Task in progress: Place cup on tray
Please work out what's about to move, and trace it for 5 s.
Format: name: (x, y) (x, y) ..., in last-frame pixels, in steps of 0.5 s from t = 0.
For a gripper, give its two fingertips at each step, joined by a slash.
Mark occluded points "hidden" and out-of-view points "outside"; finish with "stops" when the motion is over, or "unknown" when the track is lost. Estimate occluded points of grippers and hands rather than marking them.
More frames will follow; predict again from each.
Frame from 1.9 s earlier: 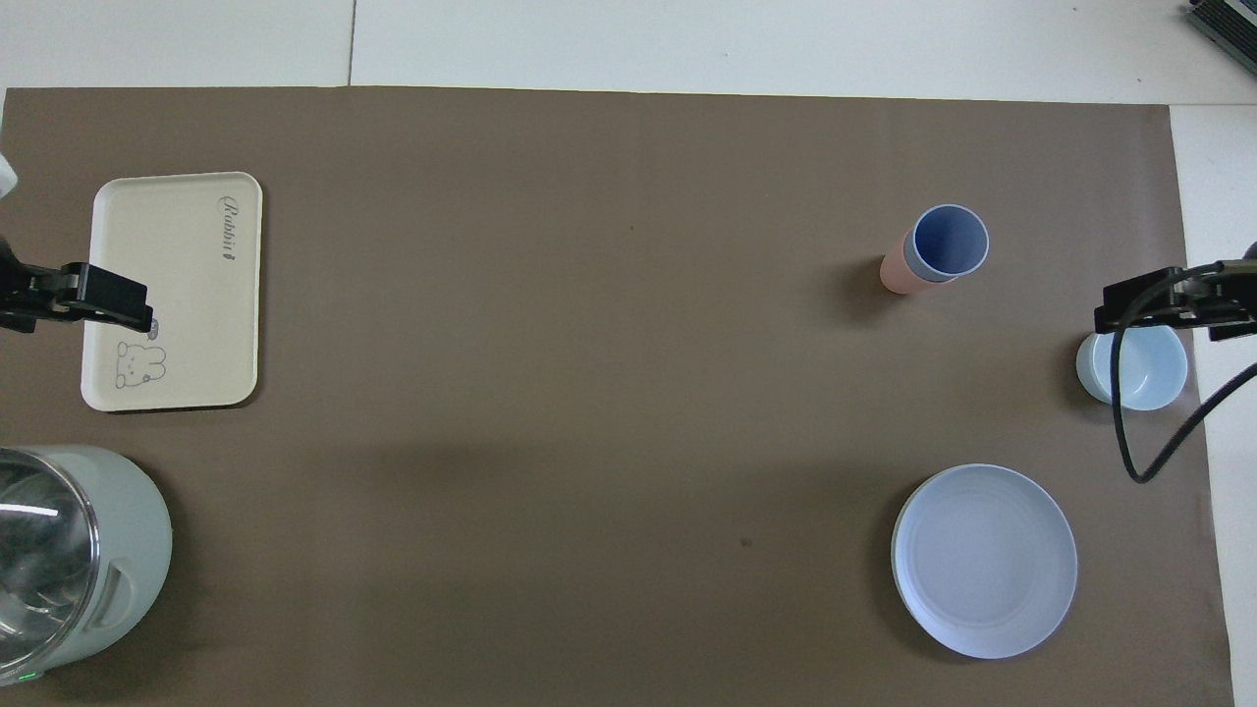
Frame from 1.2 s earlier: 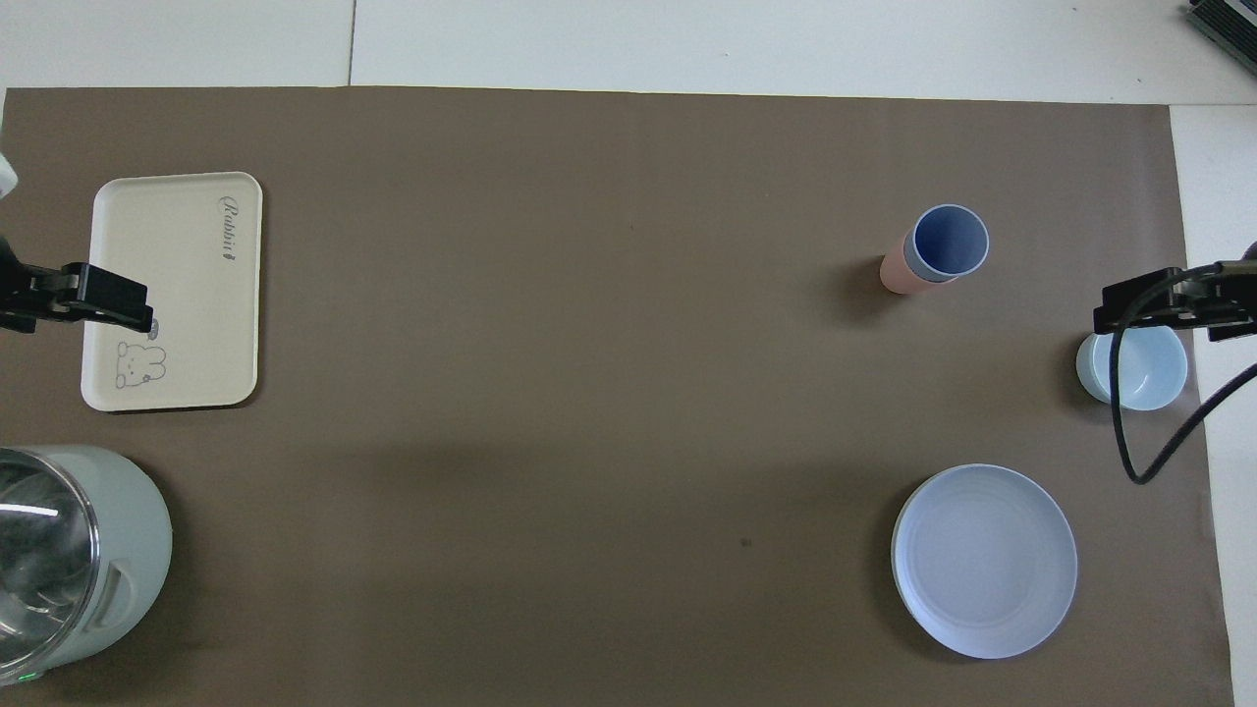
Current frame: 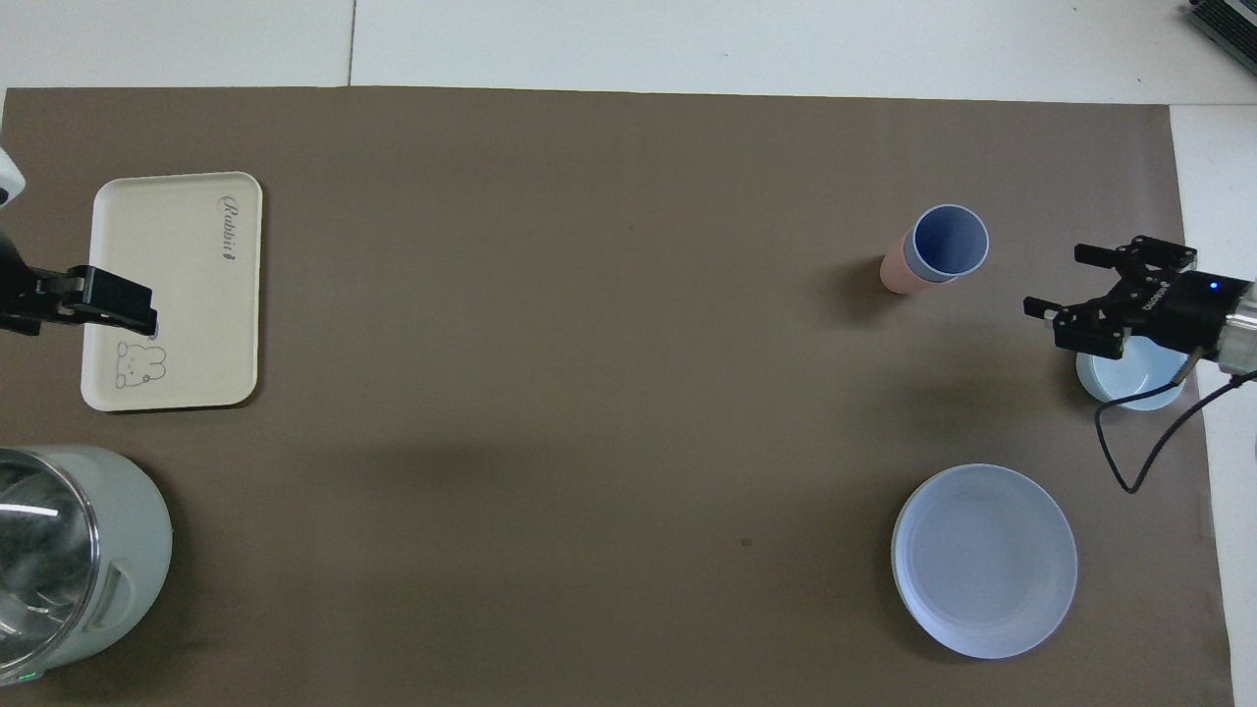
blue cup: (939, 247) (939, 247) (939, 247) (934, 251) (935, 243) (939, 239) (936, 229) (918, 206) (888, 201) (826, 234) (765, 266)
pink cup: (923, 259) (923, 259) (923, 259) (919, 261) (917, 257) (919, 255) (919, 243) (911, 218) (890, 217) (839, 253) (788, 287)
robot's left gripper: (144, 322)/(34, 323) (146, 322)/(36, 323) (147, 322)/(38, 323) (148, 325)/(40, 326) (149, 327)/(40, 328) (151, 329)/(43, 330) (150, 326)/(41, 327) (182, 328)/(74, 325) (263, 343)/(162, 330) (313, 355)/(216, 345) (448, 296)/(378, 326)
robot's right gripper: (1073, 252)/(1026, 301) (1015, 254)/(971, 298) (979, 260)/(935, 302) (942, 245)/(895, 287) (946, 229)/(896, 272) (946, 225)/(897, 267) (938, 216)/(893, 252) (899, 193)/(849, 236) (901, 195)/(857, 250) (886, 226)/(847, 287) (804, 255)/(760, 317)

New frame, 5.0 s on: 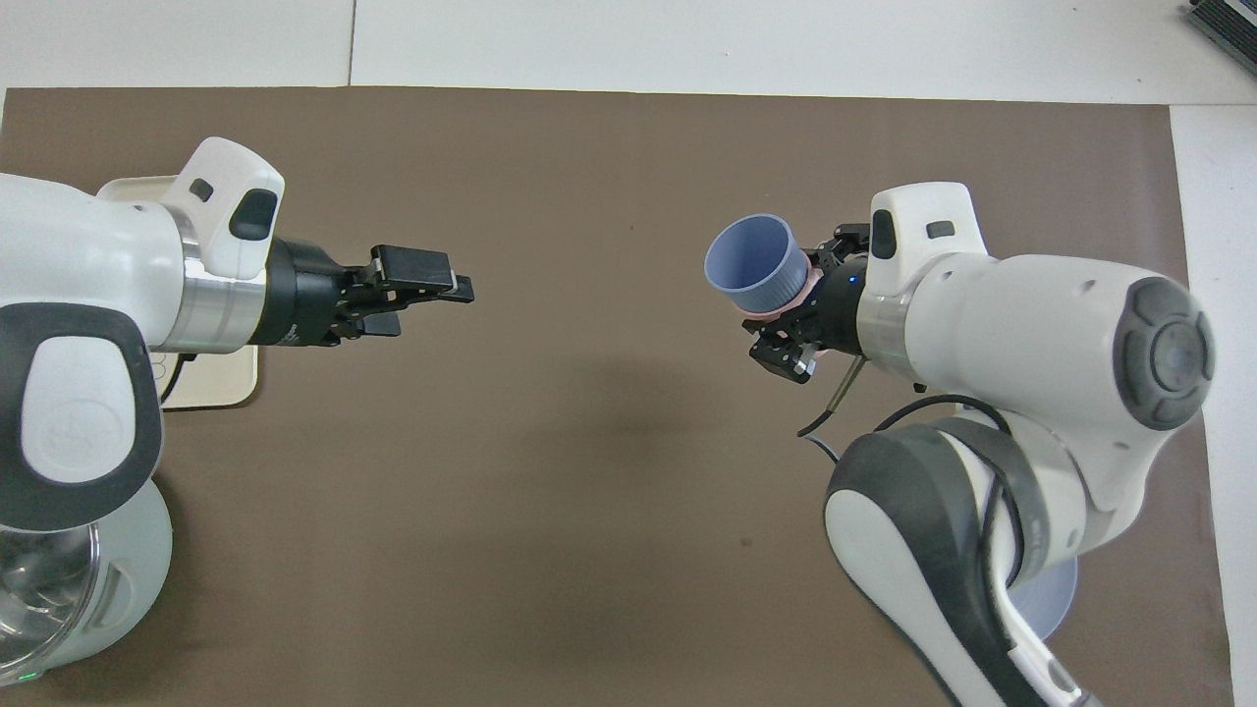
blue cup: (760, 267) (719, 297) (701, 304) (703, 304) (696, 306) (617, 285) (453, 236) (301, 207) (149, 232) (137, 248) (132, 255)
pink cup: (784, 289) (746, 316) (731, 324) (729, 324) (723, 325) (735, 312) (772, 280) (814, 240) (898, 199) (902, 219) (914, 248)
robot's left gripper: (467, 288)/(399, 321) (613, 244)/(556, 292) (679, 270)/(619, 311) (699, 319)/(663, 338) (672, 321)/(665, 324) (628, 309)/(621, 312) (468, 246)/(461, 250) (234, 215)/(226, 217) (107, 239)/(99, 239) (105, 253)/(98, 254) (94, 259)/(87, 260)
robot's right gripper: (795, 260)/(750, 322) (759, 288)/(714, 353) (747, 293)/(703, 358) (744, 294)/(699, 359) (740, 297)/(694, 360) (738, 297)/(692, 360) (773, 272)/(722, 332) (858, 201)/(801, 249) (906, 174)/(859, 216) (923, 209)/(883, 252) (933, 230)/(896, 272)

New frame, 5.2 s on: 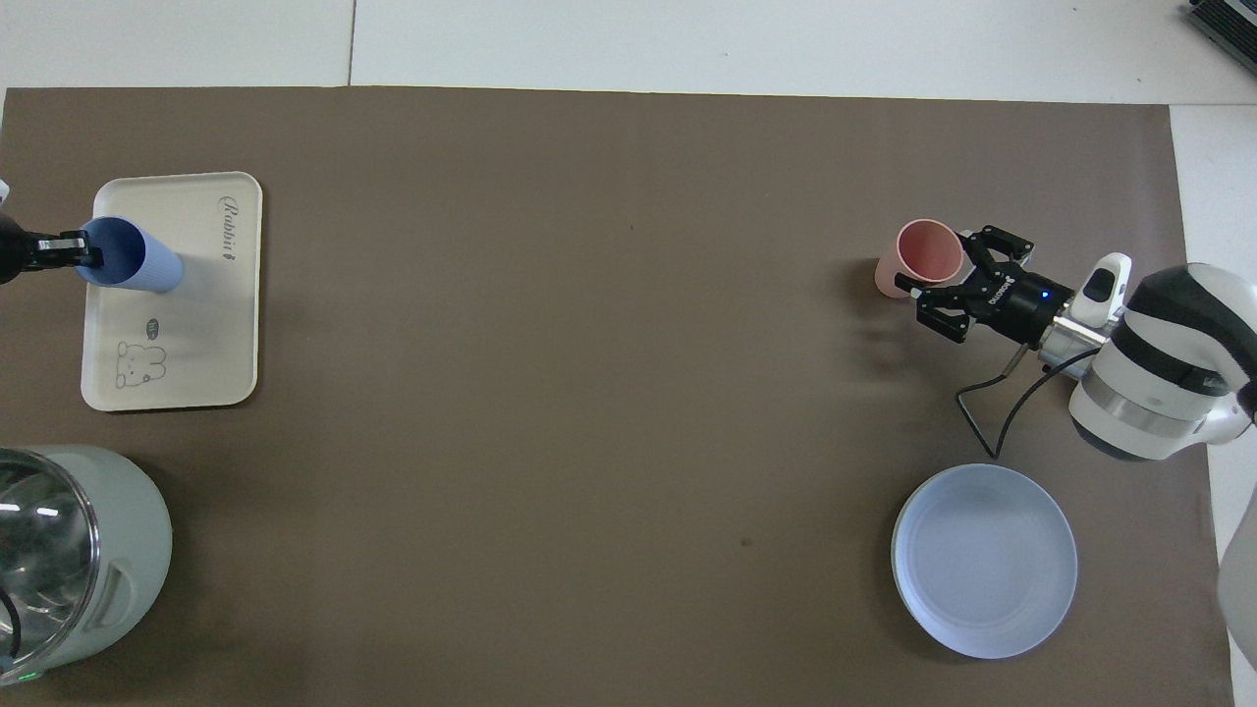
robot's left gripper: (92, 255)/(83, 256) (108, 233)/(65, 239) (152, 237)/(99, 239) (203, 254)/(138, 251) (174, 299)/(65, 293) (181, 313)/(71, 305) (174, 314)/(63, 306) (157, 314)/(46, 308) (157, 313)/(46, 308) (169, 314)/(58, 307) unknown
robot's right gripper: (932, 232)/(896, 274) (948, 222)/(903, 272) (980, 221)/(932, 270) (1039, 232)/(986, 285) (1098, 263)/(1023, 300) (1190, 332)/(1092, 333) outside/(1169, 353) outside/(1146, 348) stops

